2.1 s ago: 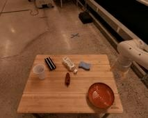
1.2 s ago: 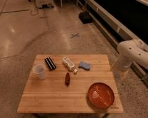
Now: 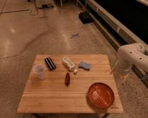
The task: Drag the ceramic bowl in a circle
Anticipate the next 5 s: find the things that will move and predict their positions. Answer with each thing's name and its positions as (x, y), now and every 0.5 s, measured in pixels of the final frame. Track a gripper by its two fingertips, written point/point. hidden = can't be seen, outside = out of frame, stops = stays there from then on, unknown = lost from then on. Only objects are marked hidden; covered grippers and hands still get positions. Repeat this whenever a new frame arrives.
red ceramic bowl: (101, 95) (101, 95) (101, 95) (101, 95) (101, 95) (101, 95) (101, 95) (100, 93) (99, 91) (99, 90) (99, 89)
robot's right gripper: (120, 82)/(109, 74) (120, 85)/(109, 77) (121, 88)/(108, 80) (120, 94)/(108, 86) (120, 98)/(107, 91) (116, 98)/(107, 93) (114, 98)/(109, 95) (112, 94)/(108, 92) (116, 97)/(104, 92) (117, 101)/(100, 94) (114, 101)/(102, 96)

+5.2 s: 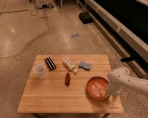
red ceramic bowl: (99, 88) (94, 89) (90, 90) (86, 91) (81, 92) (77, 93) (71, 93) (65, 94) (59, 94) (53, 95) (51, 92)
robot's right gripper: (112, 100)/(104, 97) (107, 98)/(106, 97) (102, 97)/(101, 96) (97, 96)/(96, 96) (93, 97)/(92, 97) (87, 97)/(86, 96) (82, 95)/(81, 95) (82, 97)/(77, 96) (75, 97)/(70, 97) (66, 93)/(62, 94) (63, 91)/(61, 91)

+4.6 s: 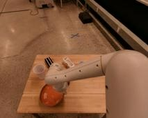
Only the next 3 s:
red ceramic bowl: (52, 95) (51, 92) (49, 90) (49, 88) (58, 83) (65, 81) (70, 83)
small dark red pen: (68, 79) (68, 79) (68, 79) (68, 79) hidden (72, 79) hidden
robot's right gripper: (64, 93)/(62, 93) (63, 90)/(61, 90) (60, 89)/(58, 89) (60, 86)/(58, 87) (69, 83)/(67, 83) (75, 80)/(73, 80) (80, 82)/(78, 82)

